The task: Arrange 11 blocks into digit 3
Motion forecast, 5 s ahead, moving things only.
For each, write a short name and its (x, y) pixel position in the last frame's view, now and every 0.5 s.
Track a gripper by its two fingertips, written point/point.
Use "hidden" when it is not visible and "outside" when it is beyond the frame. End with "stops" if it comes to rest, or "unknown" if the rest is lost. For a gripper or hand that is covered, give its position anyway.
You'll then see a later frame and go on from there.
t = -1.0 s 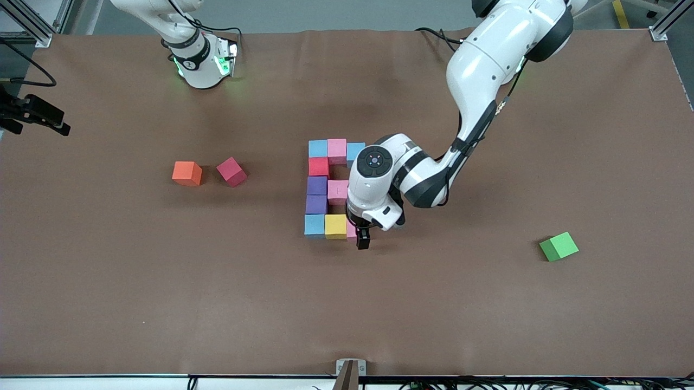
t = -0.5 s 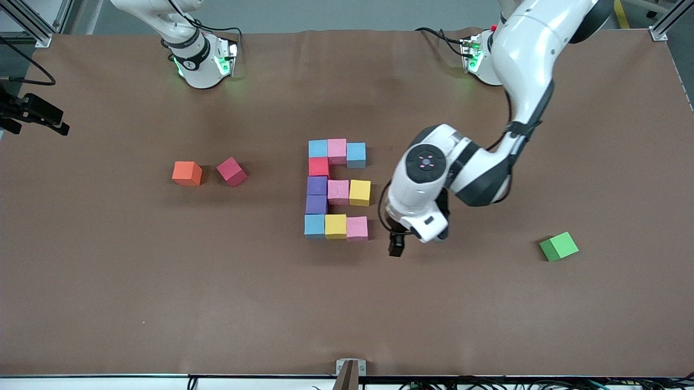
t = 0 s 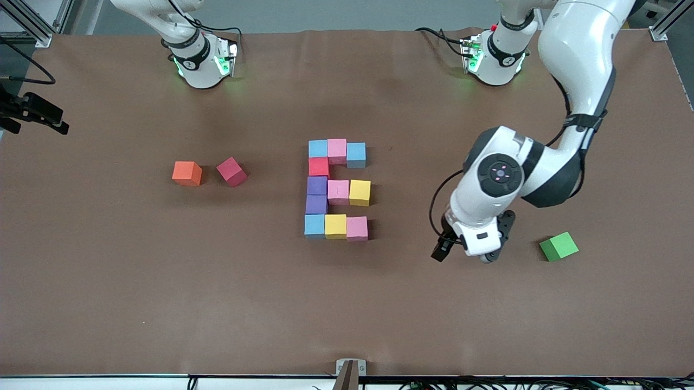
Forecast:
robot's left gripper: (438, 253)/(453, 225) (475, 256)/(494, 230) (487, 255)/(511, 232) (497, 241)/(529, 224) (538, 211)/(576, 200) (593, 167)/(636, 163) (599, 154)/(643, 151) (600, 158)/(645, 156) (605, 155)/(651, 153) stops
robot's right gripper: (20, 129)/(66, 130) (22, 129)/(67, 130) (12, 115)/(59, 116) (13, 114)/(60, 115) (14, 114)/(61, 115) (14, 114)/(61, 115) (14, 114)/(61, 115) (14, 114)/(61, 115) (16, 114)/(63, 115) stops

